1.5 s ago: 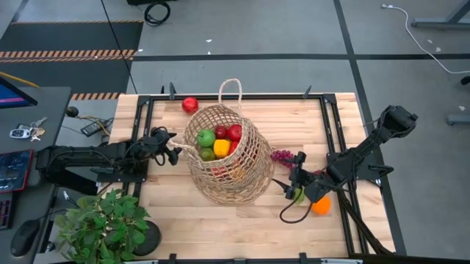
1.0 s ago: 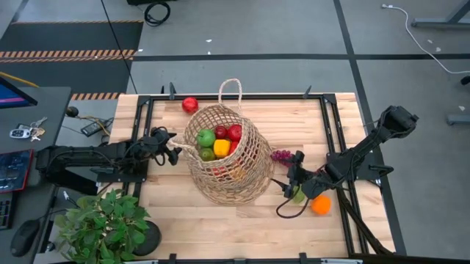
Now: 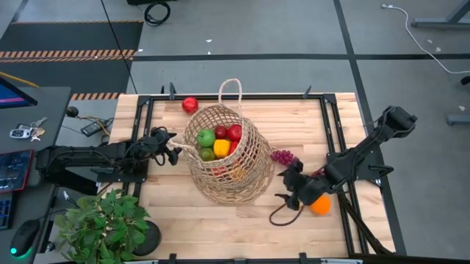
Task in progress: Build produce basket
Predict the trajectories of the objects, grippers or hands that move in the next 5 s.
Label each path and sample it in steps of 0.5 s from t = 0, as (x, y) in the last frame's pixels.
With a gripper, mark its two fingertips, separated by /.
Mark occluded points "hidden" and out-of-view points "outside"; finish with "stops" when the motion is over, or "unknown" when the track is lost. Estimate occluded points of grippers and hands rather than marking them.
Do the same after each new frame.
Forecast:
robot's right gripper: (275, 195)/(278, 176) (294, 188)/(299, 170) (303, 181)/(309, 164) (311, 186)/(313, 168) (316, 186)/(307, 169) (317, 182)/(307, 167) (318, 178)/(304, 165) (313, 177)/(299, 164) stops

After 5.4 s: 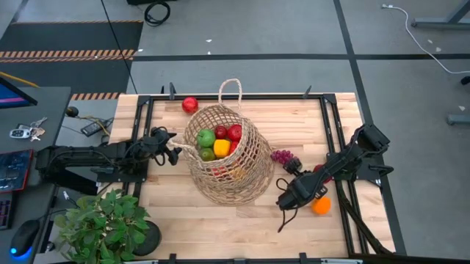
green gourd: hidden hidden hidden (300, 189) (300, 189) (297, 188) (293, 188) (283, 184) (272, 179) (262, 159) (258, 144)
robot's right gripper: (311, 179)/(298, 166) (310, 181)/(296, 169) (308, 186)/(292, 177) (309, 191)/(294, 182) (306, 190)/(296, 184) (304, 188)/(297, 184) (297, 188)/(290, 184) (285, 194)/(279, 188) (276, 188)/(273, 179) (264, 169)/(265, 158) (261, 150)/(265, 141)

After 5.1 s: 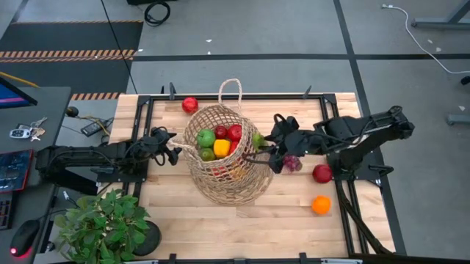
green gourd: (258, 141) (256, 142) (254, 149) (253, 151) (252, 153) (250, 155) (239, 167) (234, 159) (228, 145) (219, 139) (213, 134)
robot's right gripper: (260, 148)/(263, 139) (257, 149)/(260, 140) (255, 156)/(254, 147) (258, 153)/(255, 148) (257, 158)/(253, 153) (254, 159)/(251, 153) (242, 173)/(240, 164) (236, 160)/(238, 150) (233, 152)/(236, 144) (218, 143)/(218, 133) (205, 126)/(205, 117)

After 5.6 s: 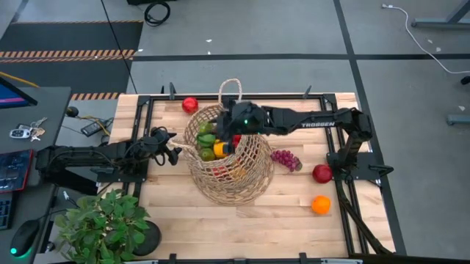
green gourd: (206, 128) (205, 130) (203, 131) (205, 131) (214, 129) (219, 126) (218, 124) stops
robot's right gripper: (208, 132)/(208, 122) (208, 135)/(210, 126) (199, 137)/(201, 128) (205, 139)/(206, 131) (218, 132)/(219, 123) (225, 128)/(226, 119) (219, 125)/(222, 110) (213, 115)/(219, 99) (253, 136)/(259, 120) (287, 178)/(292, 163) (313, 206)/(316, 187)

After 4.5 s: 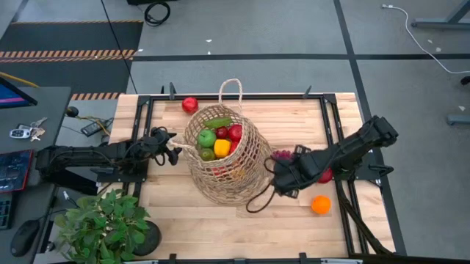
orange: (321, 205) (321, 205) (321, 205) (321, 205) (320, 202) hidden hidden hidden hidden (236, 177) (239, 187)
robot's right gripper: (287, 178)/(292, 163) (313, 206)/(316, 187) (333, 211)/(323, 193) (330, 210)/(317, 196) (324, 210)/(313, 195) (319, 206)/(313, 193) (300, 210)/(300, 196) (261, 207)/(260, 191) (244, 187)/(246, 171) (237, 178)/(242, 166) (231, 186)/(233, 174)

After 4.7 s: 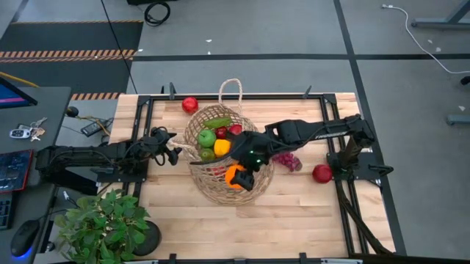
orange: (236, 177) (240, 194) (245, 176) (250, 172) (246, 174) (233, 168) (221, 155) (209, 137) (199, 129) (201, 130) (209, 133)
robot's right gripper: (232, 183)/(236, 171) (240, 202)/(235, 188) (245, 185)/(238, 175) (251, 172)/(244, 169) (248, 178)/(242, 173) (225, 173)/(234, 156) (214, 164)/(223, 148) (206, 138)/(214, 126) (192, 132)/(198, 122) (199, 139)/(206, 129) (209, 141)/(213, 130)

